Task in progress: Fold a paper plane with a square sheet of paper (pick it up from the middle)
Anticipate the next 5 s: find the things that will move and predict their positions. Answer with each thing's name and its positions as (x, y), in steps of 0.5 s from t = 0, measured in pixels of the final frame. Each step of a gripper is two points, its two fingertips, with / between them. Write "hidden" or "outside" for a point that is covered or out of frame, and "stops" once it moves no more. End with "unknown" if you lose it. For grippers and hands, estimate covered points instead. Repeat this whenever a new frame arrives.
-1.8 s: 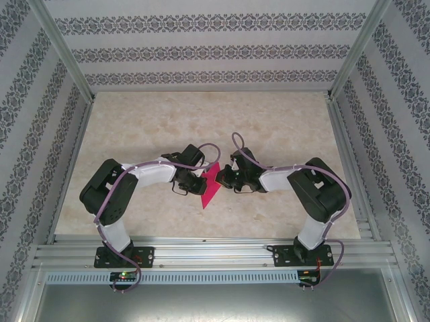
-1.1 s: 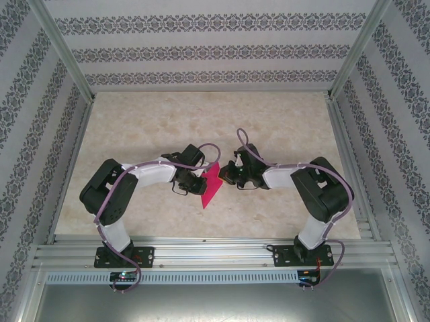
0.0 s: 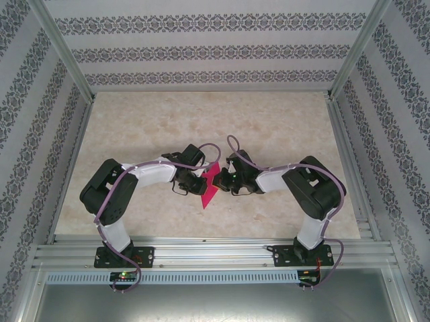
robot's left gripper: (201, 191)/(204, 192) (192, 175)/(199, 177) (206, 197)/(208, 197) (203, 201)/(204, 201) (203, 200)/(204, 200) (203, 200)/(203, 200) stops
robot's right gripper: (213, 184)/(213, 184) (212, 185)/(212, 185) (213, 186)/(213, 186) (213, 185)/(214, 186) (209, 188)/(209, 188) (215, 185)/(215, 185) (218, 175)/(218, 175) (213, 188)/(213, 188) (227, 182)/(227, 182) (210, 183)/(210, 183) (210, 187)/(210, 187)

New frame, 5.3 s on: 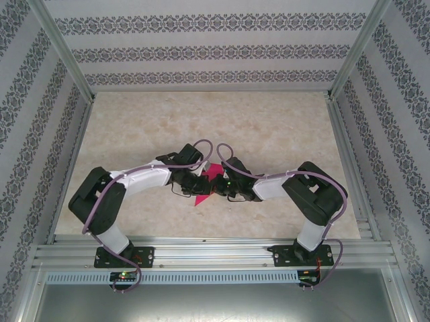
robot's left gripper: (208, 194)/(210, 194) (203, 203)/(205, 203) (198, 208)/(200, 207) (201, 203)/(203, 202) (191, 206)/(194, 205) (196, 190)/(199, 189) (200, 188)/(202, 188) stops
robot's right gripper: (210, 187)/(210, 187) (211, 187)/(211, 187) (212, 186)/(212, 186) (212, 187)/(212, 187) (212, 187)/(212, 187) (211, 187)/(211, 187) (210, 187)/(211, 187) (218, 179)/(223, 181) (222, 185)/(228, 189) (219, 184)/(225, 188) (216, 182)/(221, 186)

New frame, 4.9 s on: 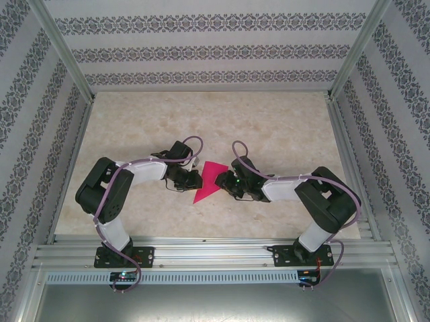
robot's left gripper: (199, 188)/(202, 188) (198, 188)/(202, 188) (197, 187)/(205, 188) (192, 194)/(202, 198) (195, 193)/(205, 198) (193, 190)/(202, 196) (194, 191)/(202, 195) (193, 192)/(200, 196) stops
robot's right gripper: (217, 183)/(222, 186) (214, 182)/(219, 185) (212, 183)/(215, 185) (210, 180)/(214, 182) (210, 179)/(214, 181) stops

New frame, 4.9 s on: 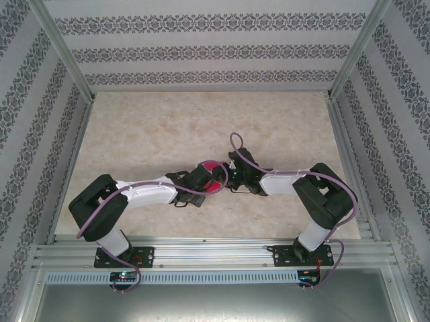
robot's right gripper: (211, 176)/(214, 178) (219, 170)/(225, 174) (215, 177)/(218, 179) (206, 177)/(207, 178) (206, 177)/(208, 178) (204, 174)/(205, 175) (205, 176)/(206, 178) (209, 177)/(212, 179) (204, 174)/(206, 175) stops

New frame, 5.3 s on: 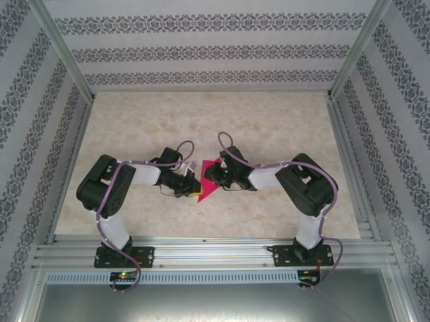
robot's left gripper: (202, 193)/(202, 193) (201, 193)/(203, 193) (197, 197)/(199, 196) (196, 194)/(199, 192) (198, 195)/(201, 193) (198, 198)/(199, 198) (198, 201)/(199, 200) (198, 203)/(200, 203) (194, 200)/(197, 199) (203, 192)/(206, 191) (204, 199)/(206, 197)

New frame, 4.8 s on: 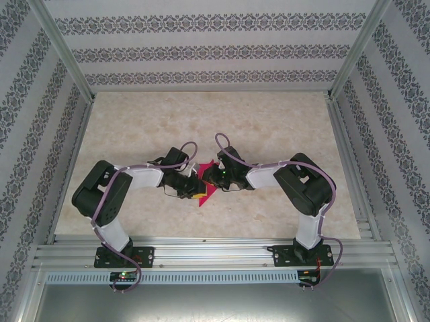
robot's left gripper: (205, 195)/(207, 194) (204, 200)/(206, 199) (204, 203)/(207, 203) (202, 213)/(204, 212) (201, 200)/(203, 199) (201, 200)/(203, 199) (198, 210)/(200, 209) (191, 201)/(194, 200) (201, 197)/(204, 196) (199, 201)/(199, 201) (198, 201)/(198, 201)

